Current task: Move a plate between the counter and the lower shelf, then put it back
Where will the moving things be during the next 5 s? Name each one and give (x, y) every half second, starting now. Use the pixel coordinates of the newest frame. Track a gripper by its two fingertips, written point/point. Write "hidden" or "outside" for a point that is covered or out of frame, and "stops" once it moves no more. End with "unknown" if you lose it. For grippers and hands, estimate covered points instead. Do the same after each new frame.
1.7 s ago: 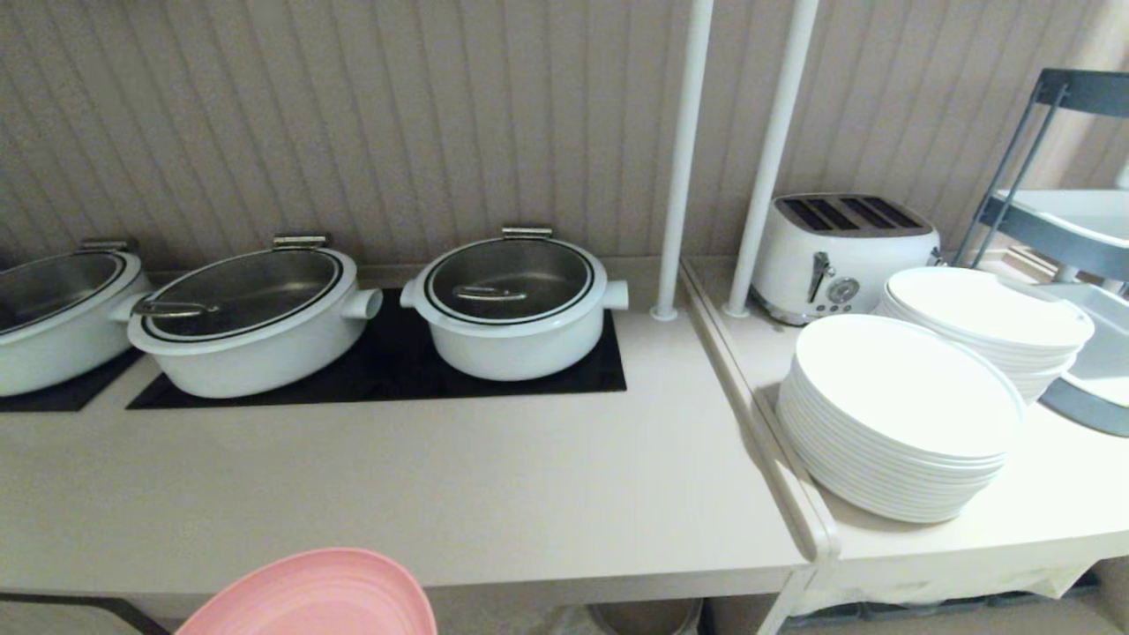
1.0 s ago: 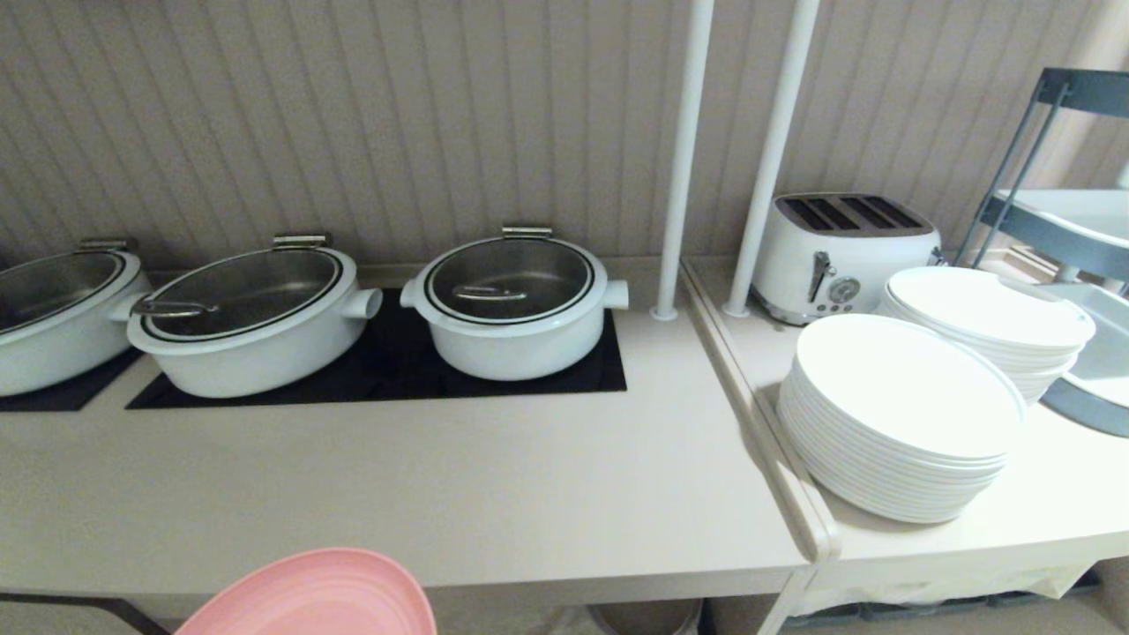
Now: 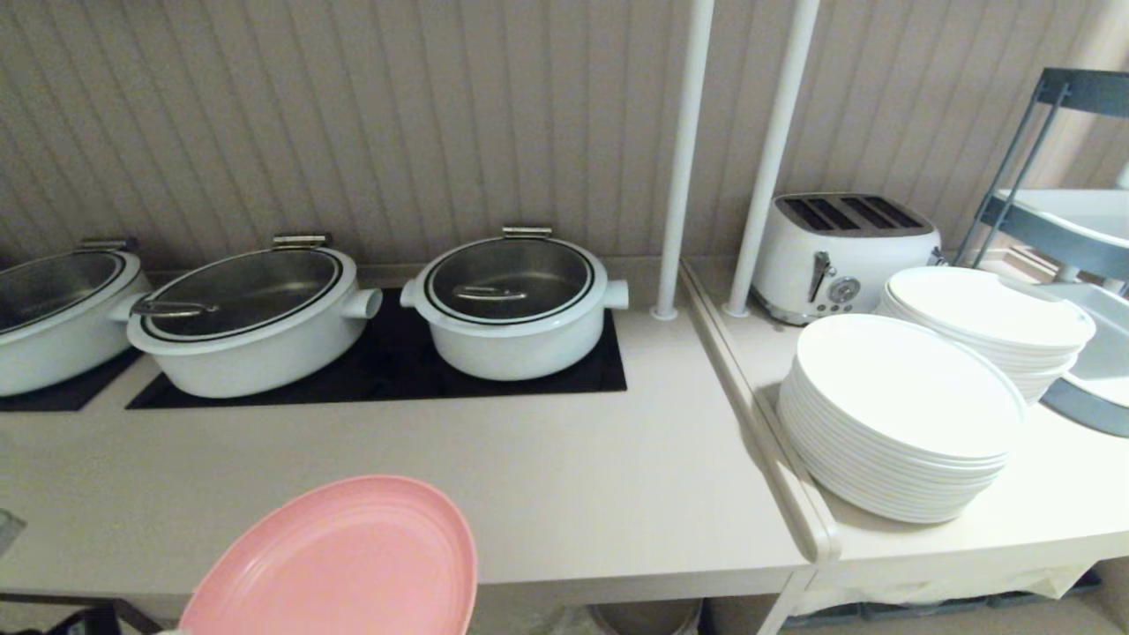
pink plate: (328, 582) (389, 529) (446, 484) (467, 487) (489, 490) (509, 492) (518, 491) stops
robot's left gripper: outside (268, 545)/(270, 543) (346, 491)/(349, 490) (389, 487)/(392, 486) (401, 502)/(404, 501) (428, 493)/(430, 492) (439, 493)/(441, 492) (443, 494)/(445, 493) (442, 498)/(444, 497) (441, 502)/(443, 501) (423, 509)/(460, 491)

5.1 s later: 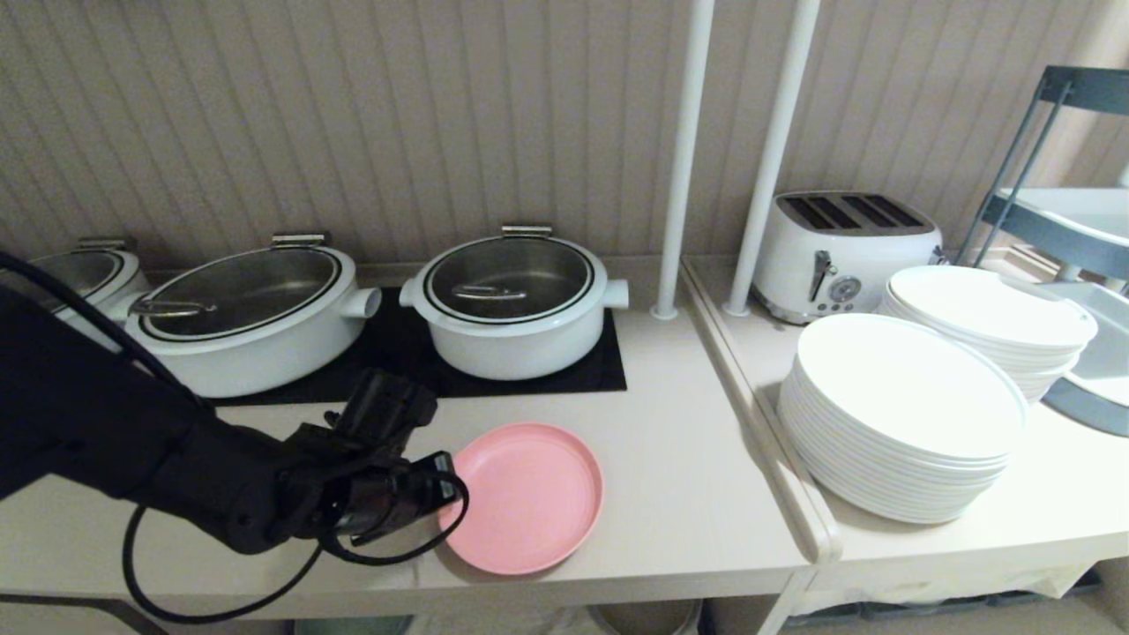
robot's left gripper: (420, 509)/(462, 489) (402, 505)/(467, 473) (376, 512)/(453, 474) (369, 493)/(417, 471) (343, 455)/(346, 454) (259, 465)/(263, 465) (106, 567)/(110, 567) outside outside stops

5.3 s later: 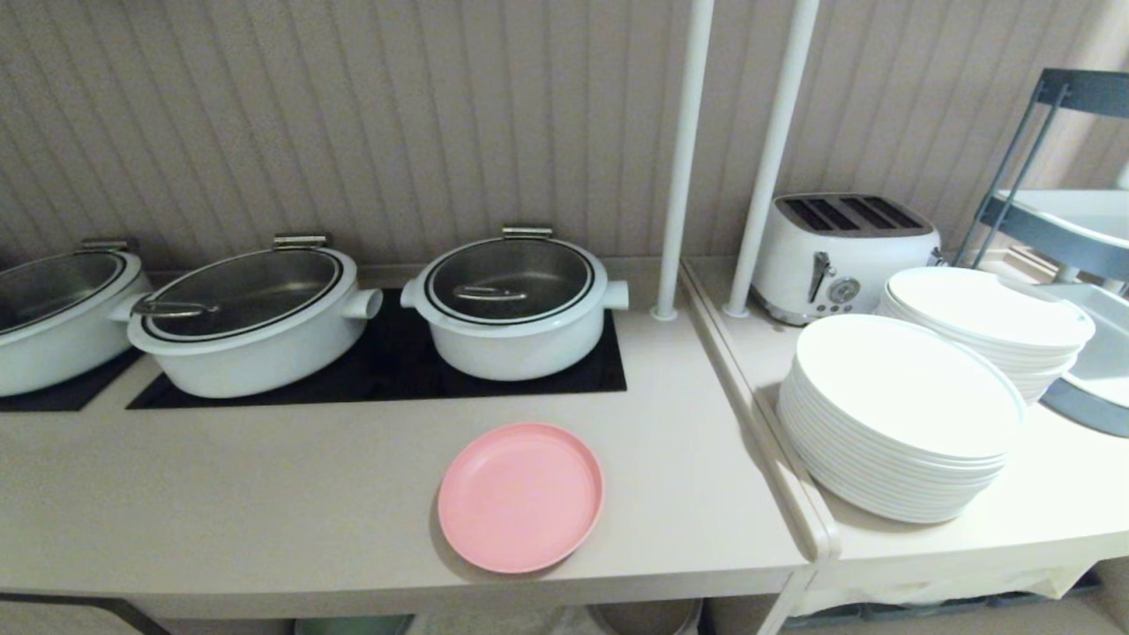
robot's left gripper: outside outside outside outside (24, 581)/(28, 583) (117, 530)/(120, 530) (270, 474)/(273, 474) (353, 451)/(356, 451) (397, 460)/(400, 460) (419, 474)/(422, 474) (426, 480)/(437, 481)

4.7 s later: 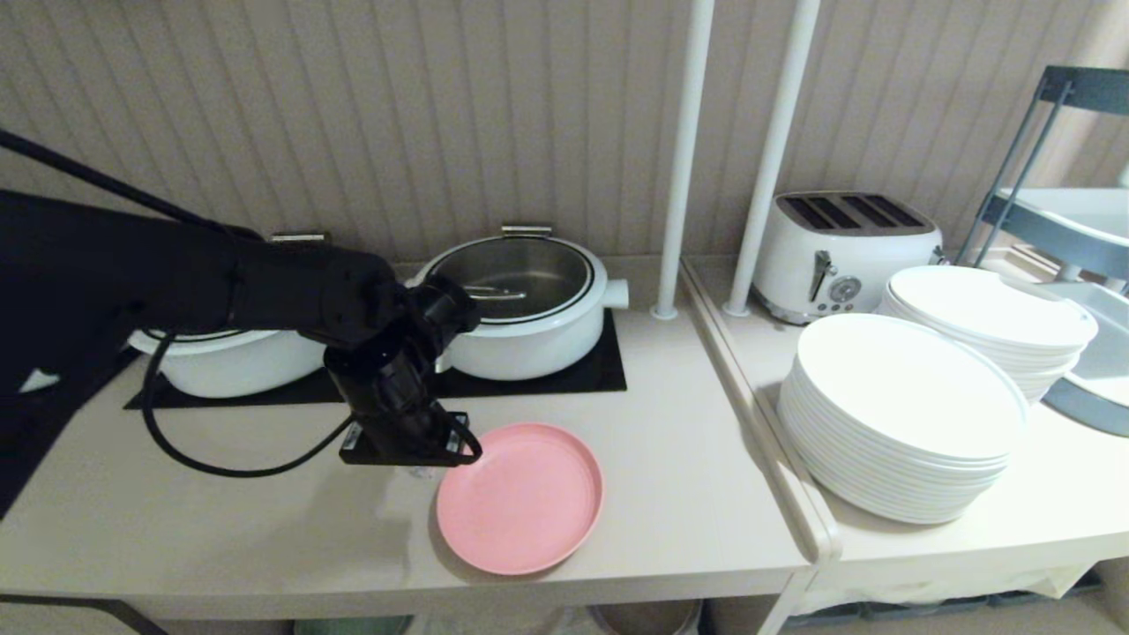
robot's left gripper: (426, 477)/(429, 477) (414, 483)/(453, 484) (412, 470)/(480, 471) (408, 478)/(486, 479) (409, 482)/(488, 484) (406, 487)/(487, 488) (406, 490)/(487, 492) (412, 490)/(492, 491) (413, 490)/(493, 492) (413, 491)/(493, 492) (431, 492)/(477, 493)

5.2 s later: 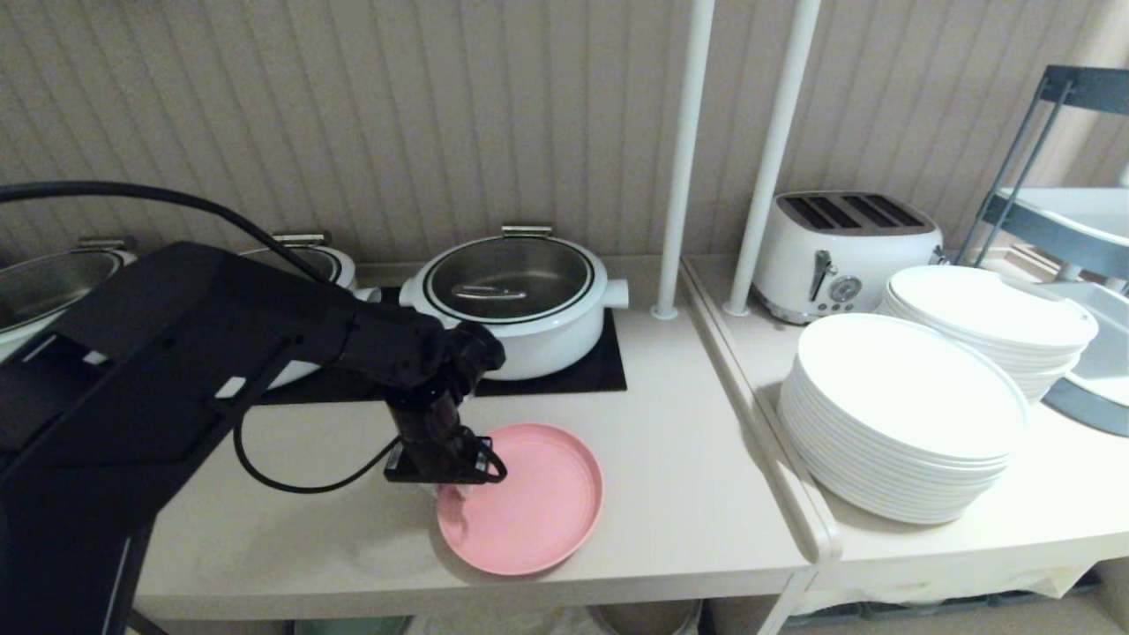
pink plate: (520, 497) (529, 494) (529, 494) (522, 499) (508, 511) (497, 517) (499, 514) (496, 517) (474, 536) (445, 559) (412, 589)
robot's left gripper: (443, 493)/(465, 493) (450, 492)/(458, 492) (450, 487)/(457, 487) (444, 481)/(450, 481) (427, 491)/(431, 491) (409, 505)/(413, 504) (412, 506)/(416, 505) (410, 509)/(415, 508) (375, 533)/(380, 531) (337, 568)/(342, 566) (291, 613)/(297, 611)

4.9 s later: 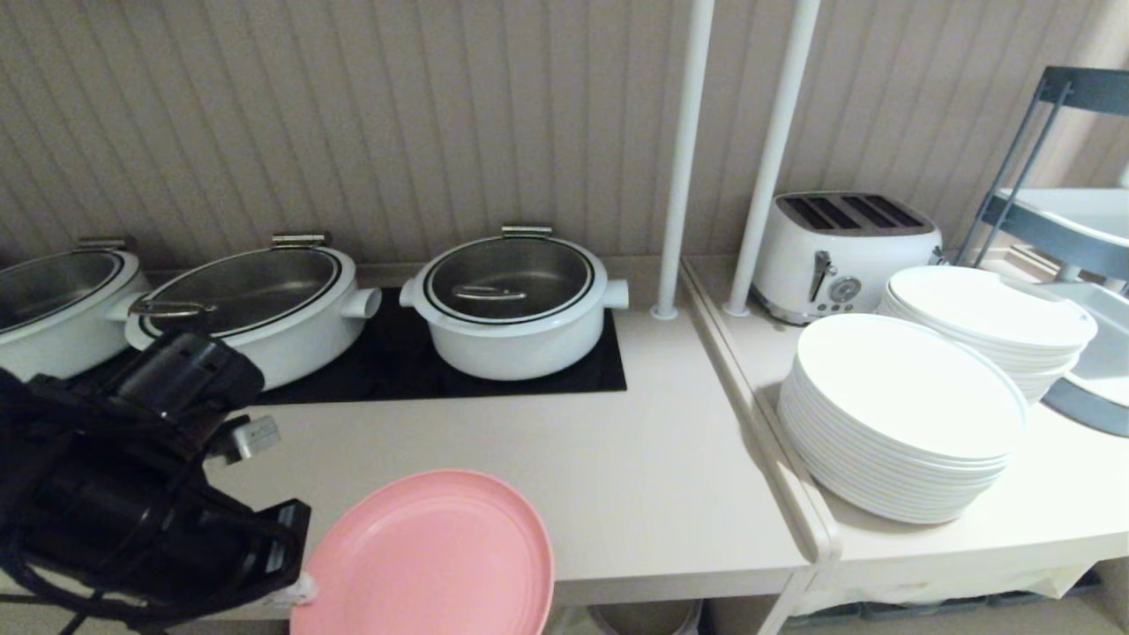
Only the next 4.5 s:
pink plate: (422, 577) (387, 623) (364, 632) stops
robot's left gripper: (305, 595)/(311, 593) outside outside outside outside outside outside stops

